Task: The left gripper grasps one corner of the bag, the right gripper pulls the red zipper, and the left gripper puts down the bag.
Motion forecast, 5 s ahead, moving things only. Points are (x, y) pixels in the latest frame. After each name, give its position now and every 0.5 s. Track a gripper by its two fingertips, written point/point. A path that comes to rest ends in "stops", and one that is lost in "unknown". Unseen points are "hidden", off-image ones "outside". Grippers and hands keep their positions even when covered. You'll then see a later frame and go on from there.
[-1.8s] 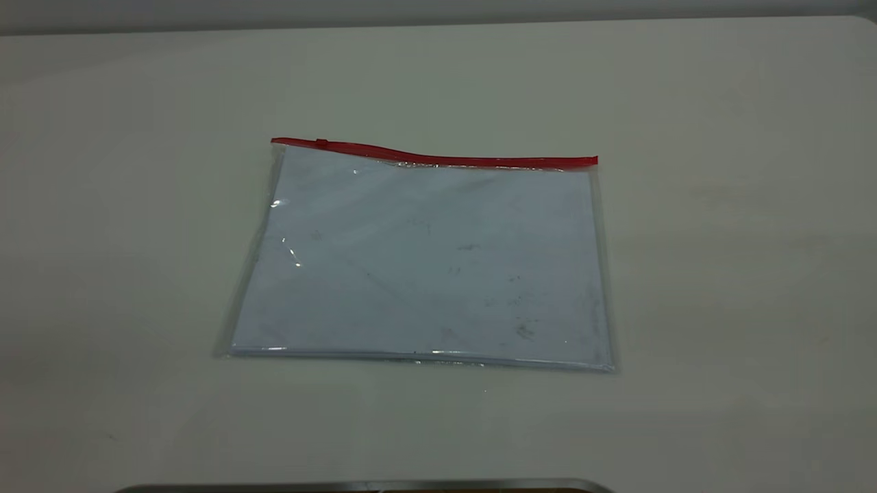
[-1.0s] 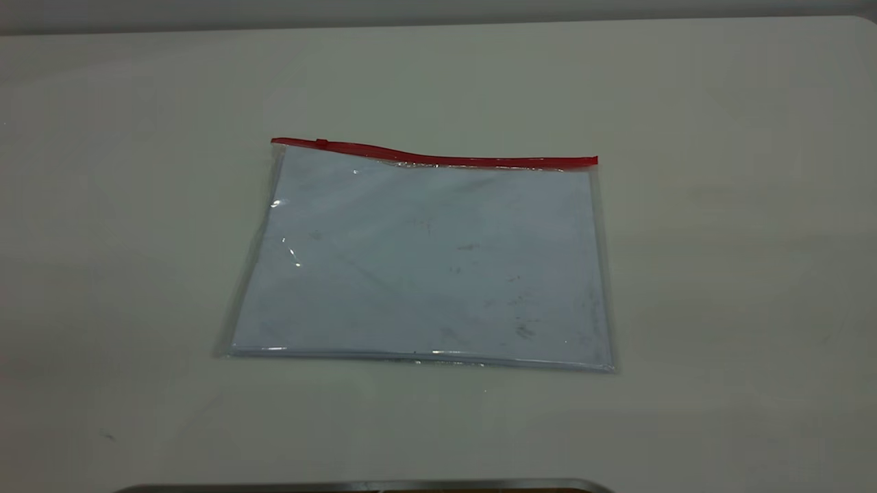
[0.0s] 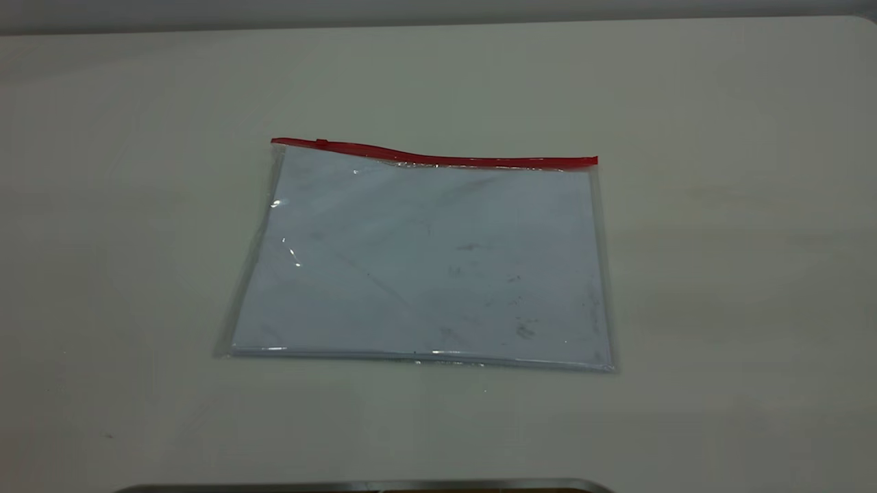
clear plastic bag with red zipper: (425, 256) (425, 256) (425, 256) (425, 256) (425, 256) (423, 254) (417, 245) (410, 236) (415, 221) (449, 220) (480, 221)
robot's left gripper: outside outside outside (147, 46)/(193, 31) (214, 134)/(249, 128) (253, 164)/(285, 159) (292, 173)/(324, 167) (328, 175)/(330, 175) (367, 86)/(367, 89) (450, 60)/(447, 64) (503, 64)/(500, 68)
robot's right gripper: outside outside outside outside outside outside outside outside outside outside (555, 45)/(584, 25)

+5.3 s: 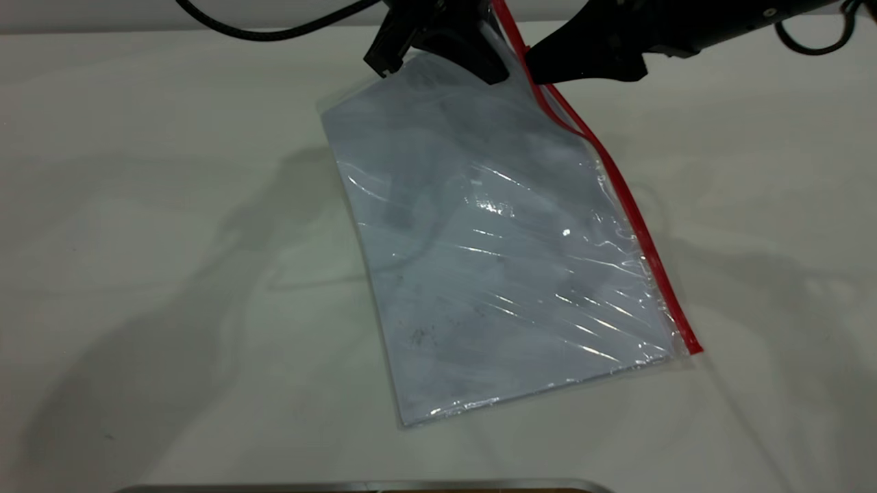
clear plastic bag with red zipper: (496, 222) (511, 229) (522, 232) (527, 231) (526, 222) (519, 199) (501, 159) (486, 148) (482, 166) (479, 188) (476, 210)
robot's left gripper: (513, 71)/(510, 76) (537, 74)/(535, 78) (541, 74)/(538, 79) (546, 71)/(544, 76) (545, 69)/(543, 74) (518, 41)/(516, 46) outside outside outside outside outside
robot's right gripper: (537, 66)/(565, 50) (524, 56)/(552, 43) (537, 54)/(548, 49) (556, 61)/(561, 58) (563, 64)/(565, 63) (585, 75)/(587, 73) (624, 99)/(626, 97) (651, 169)/(654, 168) (685, 252)/(688, 250) (689, 269)/(697, 265) (672, 276)/(716, 254)

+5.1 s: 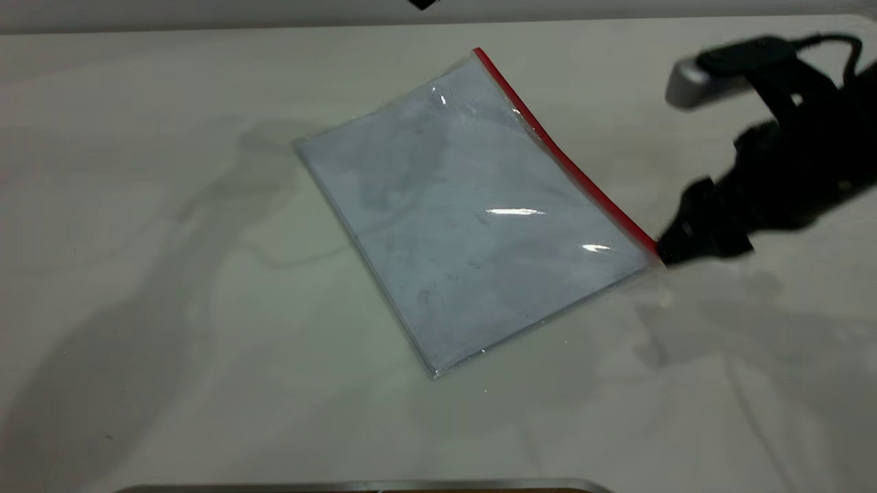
robot's left gripper: outside/(441, 1) outside outside outside outside outside outside outside outside outside outside
robot's right gripper: (666, 262)/(711, 241) outside outside outside outside outside outside outside stops

